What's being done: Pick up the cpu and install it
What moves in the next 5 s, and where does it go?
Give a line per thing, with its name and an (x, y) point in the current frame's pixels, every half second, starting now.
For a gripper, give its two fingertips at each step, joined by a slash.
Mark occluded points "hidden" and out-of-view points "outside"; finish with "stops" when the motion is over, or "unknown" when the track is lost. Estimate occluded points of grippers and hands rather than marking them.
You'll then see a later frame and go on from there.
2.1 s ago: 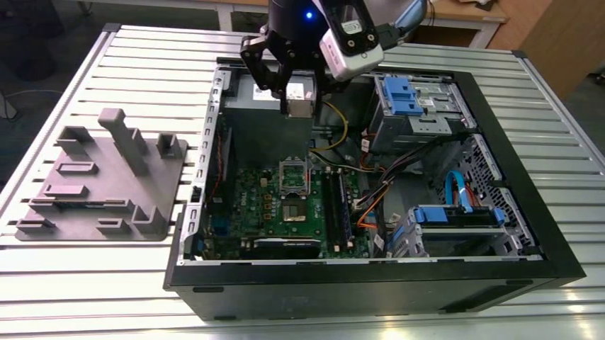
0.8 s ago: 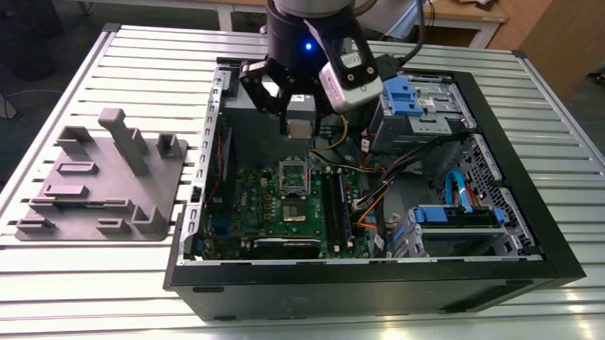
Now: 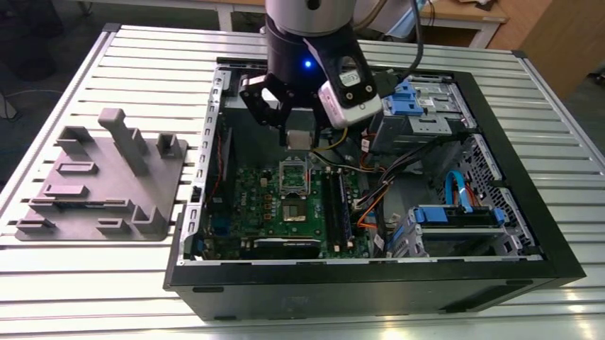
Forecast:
square silver CPU: (299, 140) (299, 141) (299, 142) (299, 143) (299, 147) (298, 153) stops
gripper: (315, 145)/(287, 144) (315, 146)/(287, 146) (315, 147)/(287, 147) (315, 147)/(287, 147) (315, 152)/(287, 152) (314, 158)/(287, 158) stops

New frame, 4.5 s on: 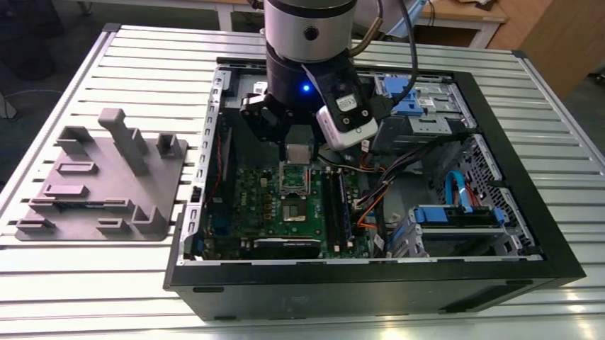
square silver CPU: (298, 154) (298, 156) (298, 158) (298, 158) (298, 158) (298, 158) (298, 158) (298, 159) (297, 161) (296, 165) (296, 168)
gripper: (314, 158)/(287, 158) (314, 161)/(287, 161) (314, 162)/(287, 162) (314, 161)/(287, 161) (314, 161)/(287, 161) (314, 161)/(287, 161) (314, 161)/(287, 161) (313, 162)/(287, 162) (313, 165)/(287, 165) (312, 169)/(286, 169) (312, 173)/(286, 173)

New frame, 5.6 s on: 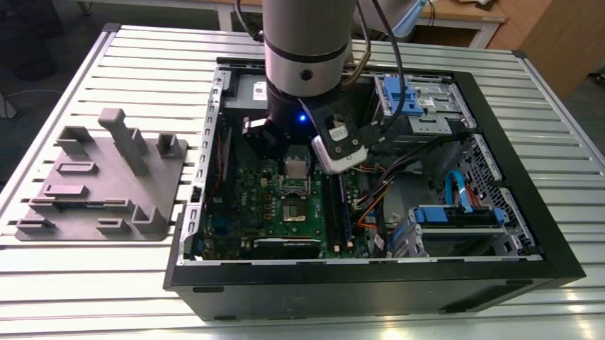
square silver CPU: (296, 169) (296, 171) (296, 173) (296, 174) (295, 175) (295, 175) (295, 176) (295, 178) (295, 180) stops
gripper: (311, 173)/(286, 173) (311, 176)/(286, 176) (311, 178)/(286, 178) (311, 178)/(286, 178) (311, 179)/(286, 179) (311, 180)/(286, 180) (311, 180)/(286, 180) (310, 181)/(286, 181) (310, 184)/(286, 184) stops

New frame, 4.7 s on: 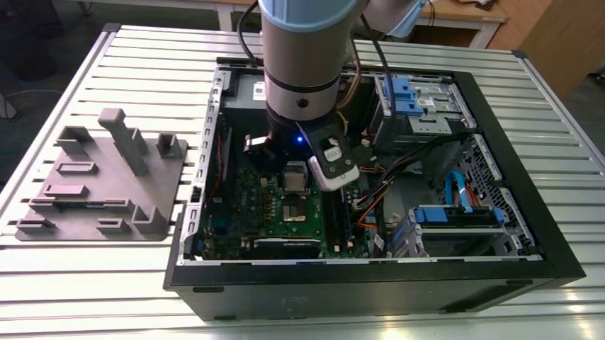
square silver CPU: (294, 181) (294, 187) (293, 194) (293, 197) (294, 201) (294, 205) (294, 207) stops
gripper: (310, 186)/(286, 186) (309, 190)/(285, 190) (309, 197)/(285, 197) (308, 202)/(284, 202) (309, 205)/(286, 205) (309, 208)/(286, 208) (309, 211)/(286, 211) stops

